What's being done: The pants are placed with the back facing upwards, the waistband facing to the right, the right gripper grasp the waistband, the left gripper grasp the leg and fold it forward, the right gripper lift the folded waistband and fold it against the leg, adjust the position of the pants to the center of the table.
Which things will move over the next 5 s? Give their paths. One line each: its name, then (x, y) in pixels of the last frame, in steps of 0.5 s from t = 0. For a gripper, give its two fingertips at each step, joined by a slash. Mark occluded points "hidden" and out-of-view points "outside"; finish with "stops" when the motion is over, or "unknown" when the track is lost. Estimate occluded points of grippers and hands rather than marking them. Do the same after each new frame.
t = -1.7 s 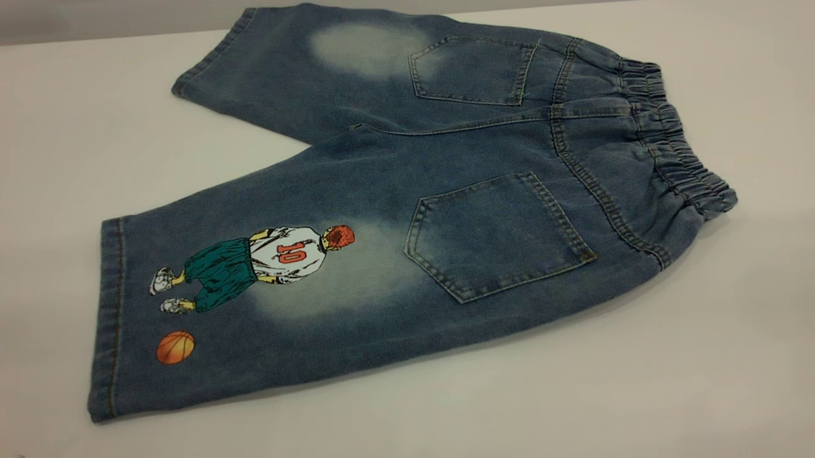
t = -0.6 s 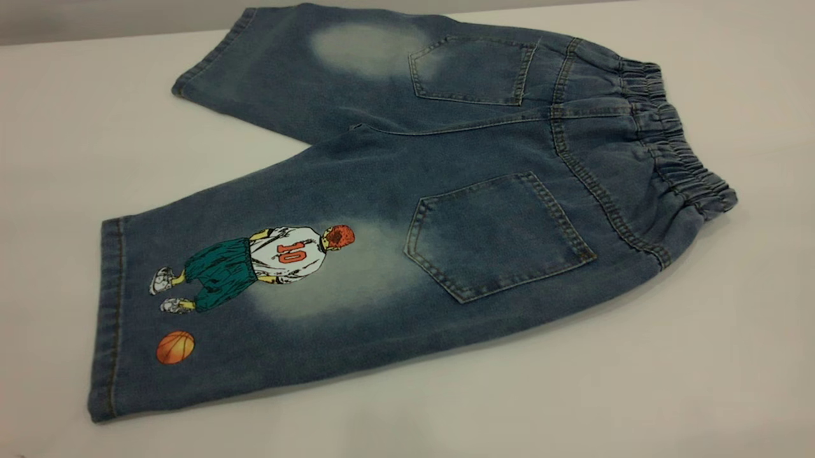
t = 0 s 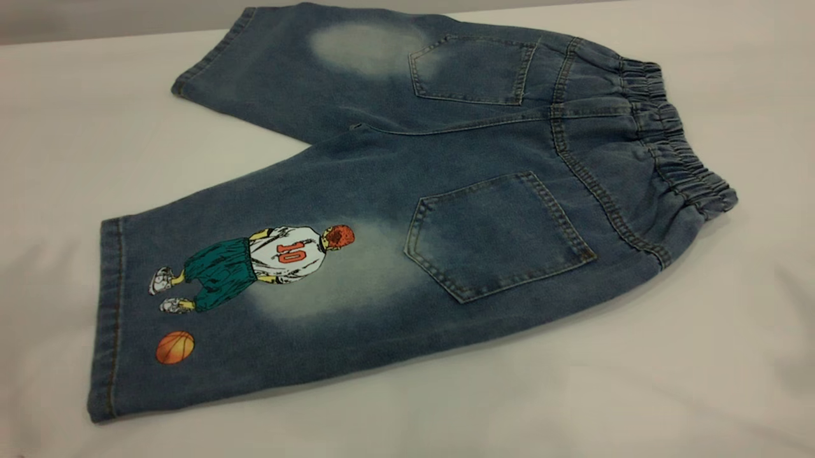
right gripper: outside outside outside outside (732, 48)/(802, 94) (703, 141)/(769, 182) (707, 144)/(768, 187) (704, 161)/(762, 205) (690, 180)/(745, 225) (683, 180)/(730, 223) (687, 186)/(725, 220)

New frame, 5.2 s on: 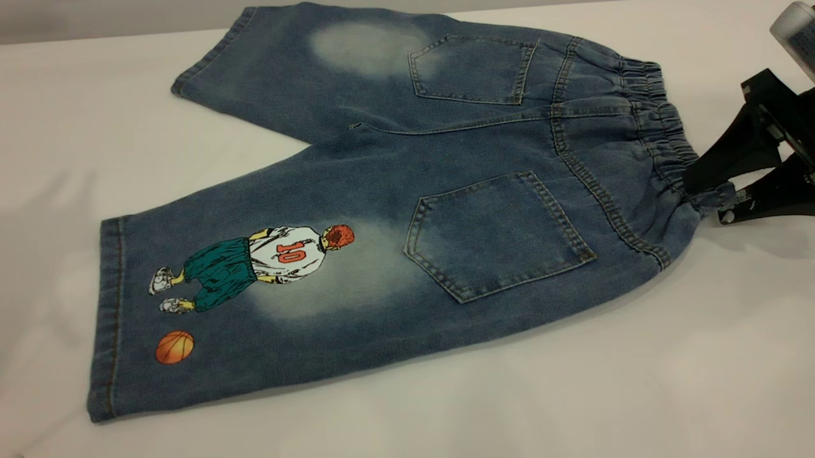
left gripper: outside outside outside outside outside (145, 296)/(89, 285) (147, 321)/(96, 305) (149, 359)/(106, 336) (151, 397)/(116, 367) (132, 401)/(107, 368) (127, 400)/(105, 368)
right gripper: (688, 188)/(723, 219) (690, 190)/(716, 213) (693, 191)/(709, 207) (695, 192)/(703, 202) (695, 192)/(703, 202) (695, 191)/(703, 202) (695, 190)/(703, 202) (695, 189)/(702, 201) stops

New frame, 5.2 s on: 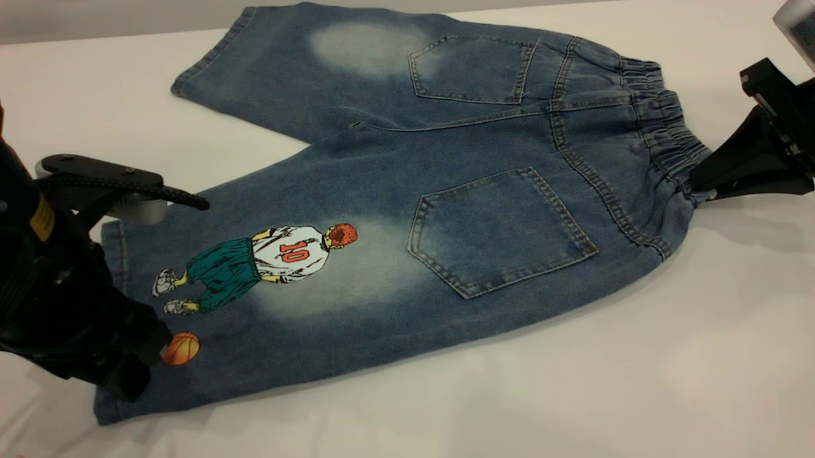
blue denim pants: (409, 198) (409, 198) (409, 198) (409, 198) (408, 196) (409, 186) (416, 165) (423, 137) (426, 108) (427, 93) (427, 83)
left gripper: (130, 401)/(107, 369) (135, 412)/(114, 380) (136, 418)/(119, 389) (130, 410)/(121, 393) (117, 399)/(113, 389) (98, 343)/(95, 333) (101, 290)/(100, 278) (128, 207)/(129, 195) (153, 118)/(154, 106) (188, 68)/(189, 58) (227, 36)/(229, 26)
right gripper: (693, 183)/(700, 195) (693, 183)/(700, 195) (693, 183)/(700, 195) (693, 183)/(700, 195) (693, 183)/(700, 194) (691, 182)/(699, 193) (702, 130)/(709, 142) (717, 79)/(725, 92) (726, 34)/(734, 45) (723, 16)/(731, 28) (715, 9)/(722, 20)

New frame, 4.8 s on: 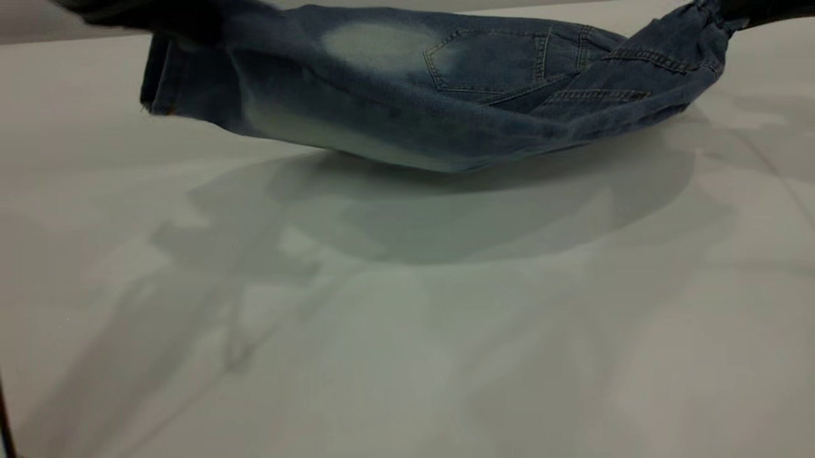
blue denim pants: (428, 87) (424, 76) (422, 60) (408, 54) (409, 60) (412, 50) stops
left gripper: (214, 43)/(215, 33) (255, 20)/(258, 11) outside outside (229, 10)/(232, 3) outside outside outside outside outside outside
right gripper: (718, 10)/(726, 22) (708, 6)/(715, 17) (689, 4)/(697, 15) (658, 0)/(666, 10) (658, 0)/(666, 4) outside outside outside outside outside outside

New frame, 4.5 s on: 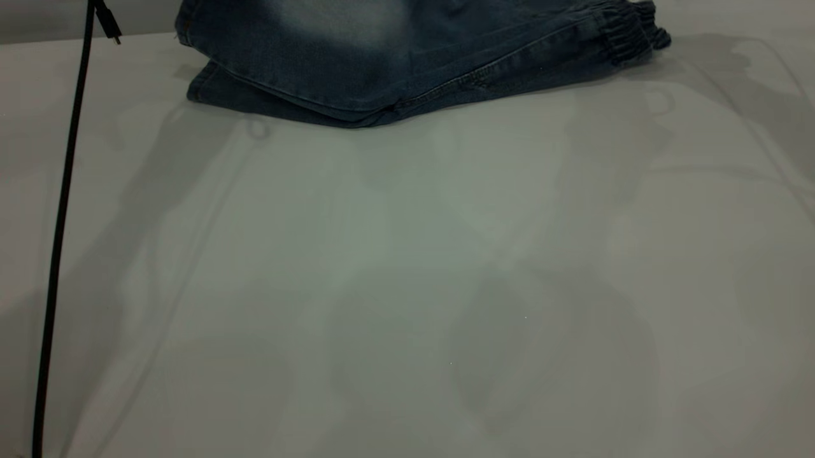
right gripper: outside outside outside outside (688, 0)/(694, 1) (676, 0)/(683, 16) (655, 0)/(662, 44) (651, 0)/(661, 51) (648, 0)/(664, 55) (627, 5)/(648, 67) (618, 4)/(636, 66)

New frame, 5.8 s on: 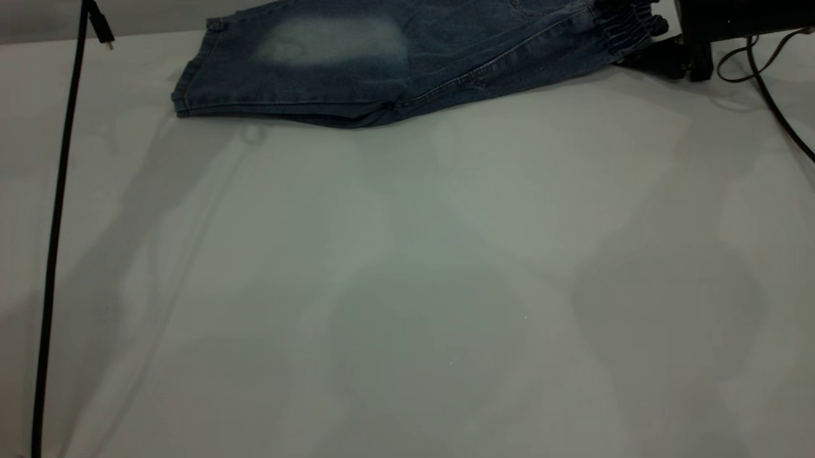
blue denim pants: (407, 52) (407, 51) (407, 51) (406, 52) (402, 54) (401, 56) (400, 59) (387, 60) (373, 61) (360, 61) (350, 61)
left gripper: outside outside outside outside outside outside outside outside outside (419, 68)/(381, 61) (406, 55)/(367, 45)
right gripper: (599, 0)/(615, 62) (600, 13)/(616, 43) (602, 16)/(616, 41) (604, 20)/(616, 39) (600, 24)/(612, 40) (604, 34)/(616, 47) (594, 3)/(608, 15) outside outside outside outside

